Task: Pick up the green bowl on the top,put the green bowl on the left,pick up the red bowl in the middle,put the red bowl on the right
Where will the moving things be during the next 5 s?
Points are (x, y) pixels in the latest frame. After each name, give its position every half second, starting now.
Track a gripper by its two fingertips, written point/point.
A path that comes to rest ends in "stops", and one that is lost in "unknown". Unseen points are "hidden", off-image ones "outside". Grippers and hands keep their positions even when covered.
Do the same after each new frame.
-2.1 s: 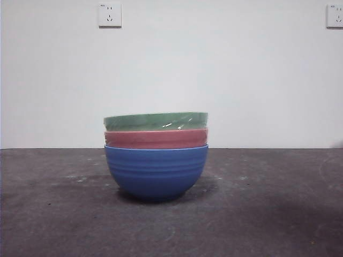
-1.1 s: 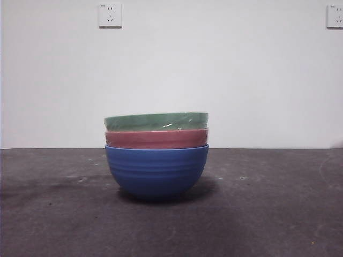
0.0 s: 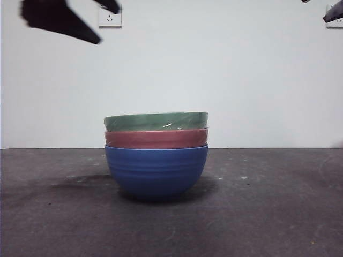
green bowl: (156, 140) (156, 140) (156, 140) (151, 139) (108, 100) (49, 66) (37, 154) (43, 173) stops
left gripper: (118, 11)/(100, 42) (165, 70)/(145, 86) (169, 118)/(152, 122) (160, 124)/(156, 123) (124, 81)/(121, 80) (71, 43)/(66, 41) (64, 139)/(59, 136) (68, 135)/(57, 134) (41, 4)/(10, 19) outside outside
right gripper: (303, 1)/(324, 20) (303, 5)/(326, 26) (303, 6)/(326, 27) (304, 7)/(327, 28) (304, 8)/(327, 28) (305, 8)/(328, 29) (308, 11)/(331, 32) (289, 11)/(312, 33) (203, 7)/(222, 33) (118, 105)/(143, 111) (125, 147)/(132, 143)

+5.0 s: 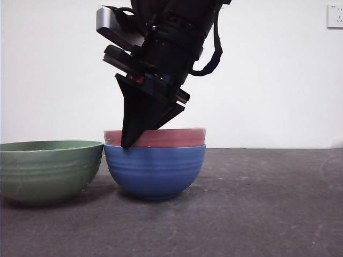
red bowl: (155, 156) (159, 147) (171, 113) (197, 84) (266, 148) (285, 173) stops
blue bowl: (155, 172) (158, 166) (159, 155) (146, 171) (149, 176) stops
right gripper: (125, 148)/(132, 143) (127, 137)/(133, 133) (138, 103)/(144, 99) (162, 70)/(168, 66) (225, 134)/(231, 130) (237, 146)/(251, 144) (252, 0)/(269, 5) outside outside outside outside

